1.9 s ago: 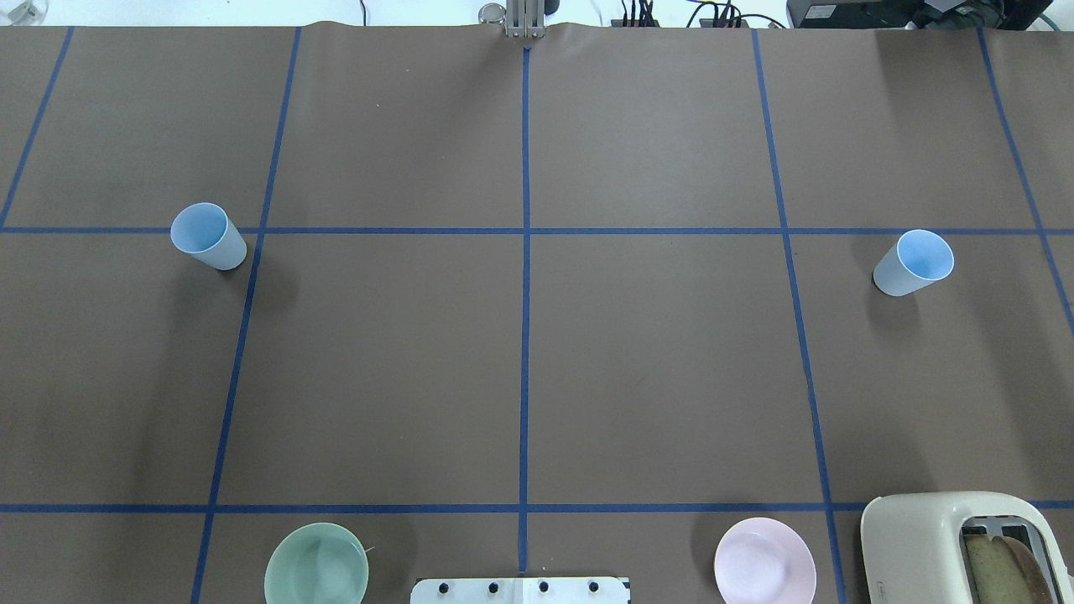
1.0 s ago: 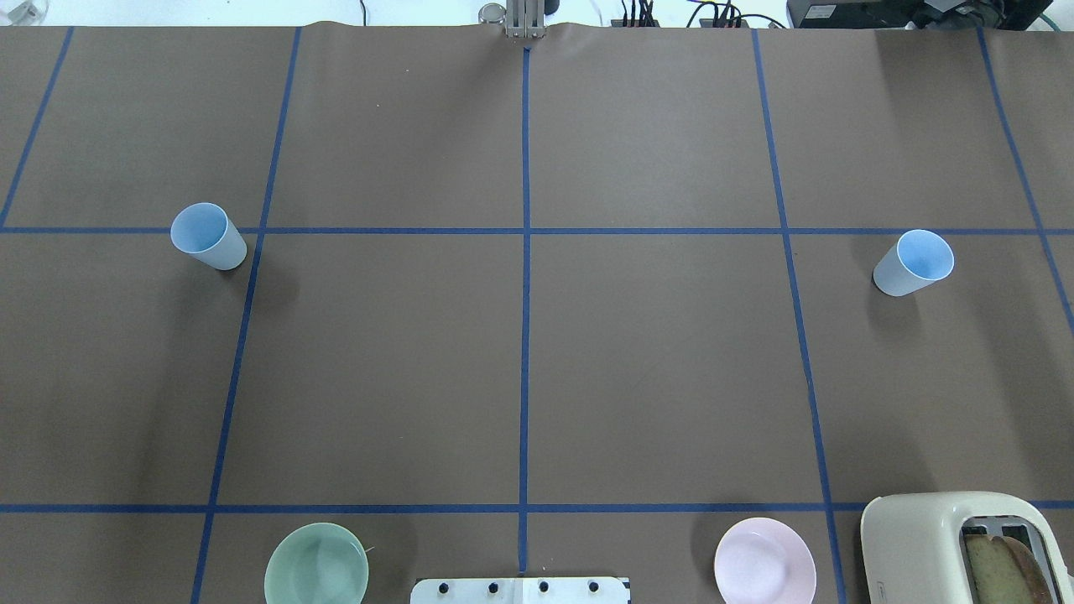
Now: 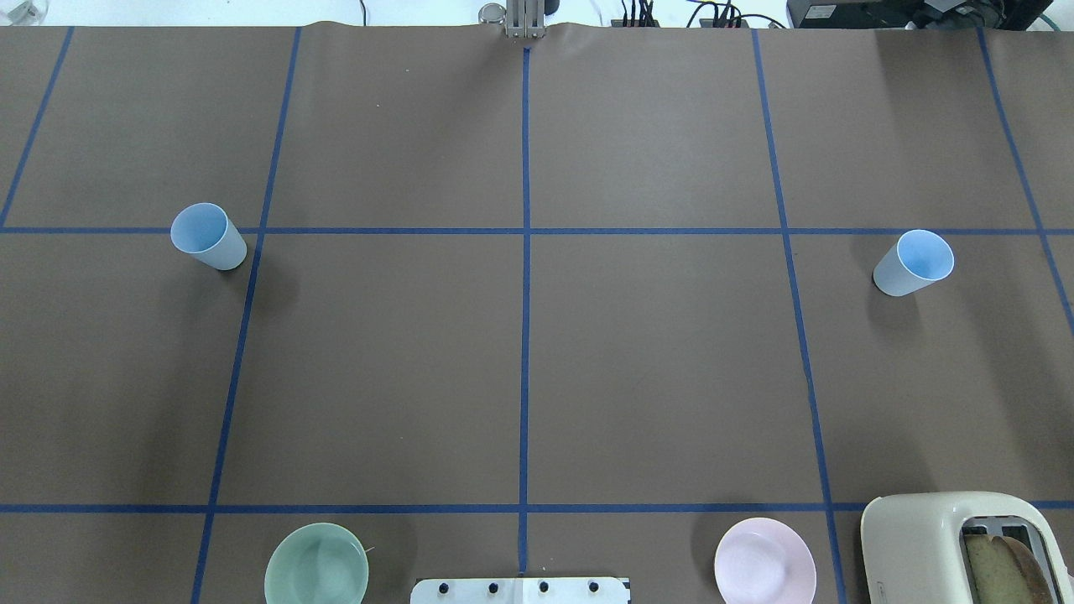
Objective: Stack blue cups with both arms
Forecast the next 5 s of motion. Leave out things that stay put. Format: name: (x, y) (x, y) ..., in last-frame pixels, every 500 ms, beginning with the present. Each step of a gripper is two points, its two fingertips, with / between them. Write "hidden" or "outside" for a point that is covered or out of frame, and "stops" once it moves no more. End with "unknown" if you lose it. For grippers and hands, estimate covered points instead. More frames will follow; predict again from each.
light blue cup: (208, 237) (208, 237) (208, 237) (208, 237) (209, 236) (215, 233) (225, 225) (314, 204) (459, 265) (487, 287) (515, 309)
robot's left gripper: outside outside outside (50, 179)/(102, 195) (140, 217)/(196, 227) (174, 222)/(200, 227) (200, 214)/(201, 215) (280, 189)/(282, 189) (429, 259)/(430, 259) (501, 304)/(502, 304) (500, 312)/(501, 312)
robot's right gripper: outside outside outside (1072, 165)/outside stops

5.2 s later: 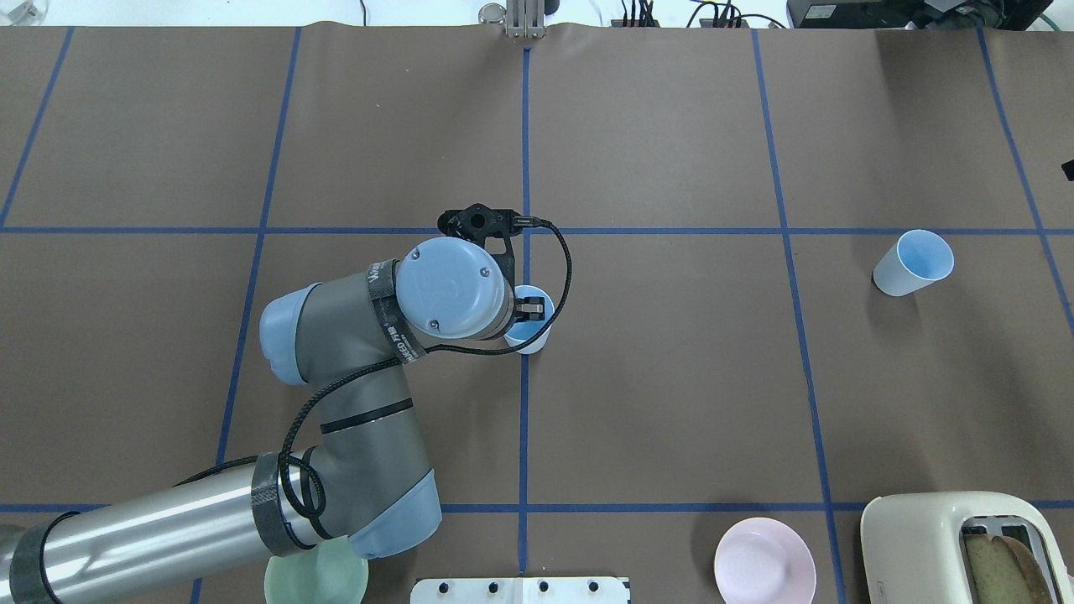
light blue cup: (913, 263) (913, 263) (913, 263) (913, 263) (913, 263) (913, 263) (913, 263) (909, 258) (856, 213) (715, 185) (597, 242)
robot's left gripper: (500, 315)/(502, 315) (493, 315)/(513, 315) (384, 237)/(448, 249) (118, 133)/(184, 151) outside outside outside outside outside stops
robot's right gripper: (1068, 171)/outside (1067, 171)/outside (1065, 173)/outside (1032, 194)/outside (985, 227)/(1041, 207) (953, 248)/(1004, 227) (921, 258)/(965, 241) (934, 253)/(937, 252) (881, 209)/(883, 209) (744, 183)/(746, 184) (628, 241)/(630, 241)

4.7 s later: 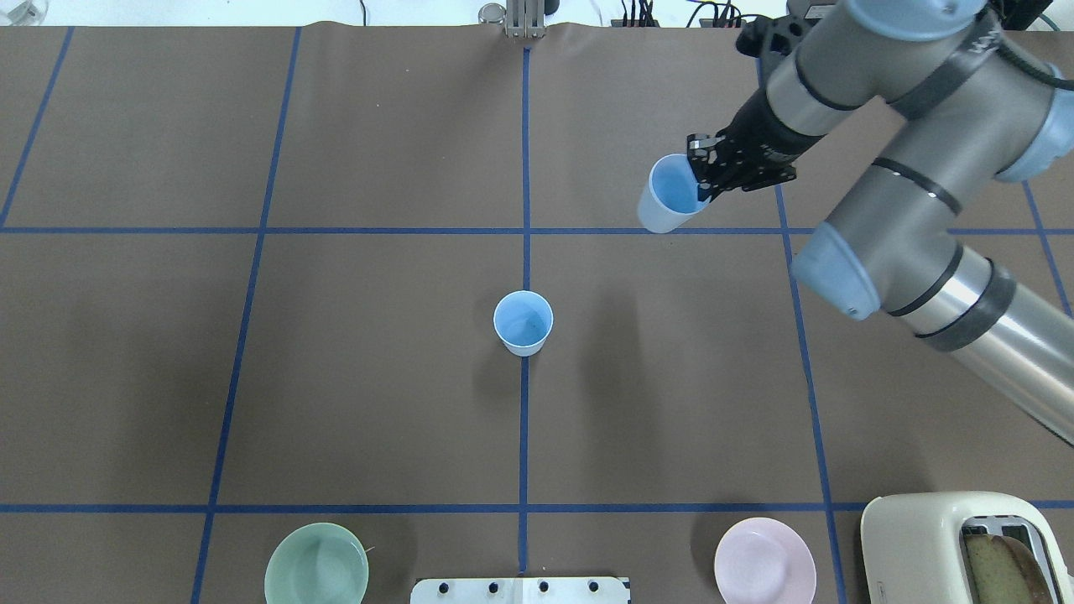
light blue cup: (673, 193) (563, 262) (507, 293) (510, 304) (514, 314) (519, 319) stops
robot's right gripper: (703, 196)/(705, 196) (590, 268)/(592, 268) (537, 296)/(539, 296) (542, 310)/(544, 310) (540, 319)/(546, 320) (518, 276)/(580, 289) (637, 183)/(708, 190) (890, 162)/(957, 147) outside outside outside

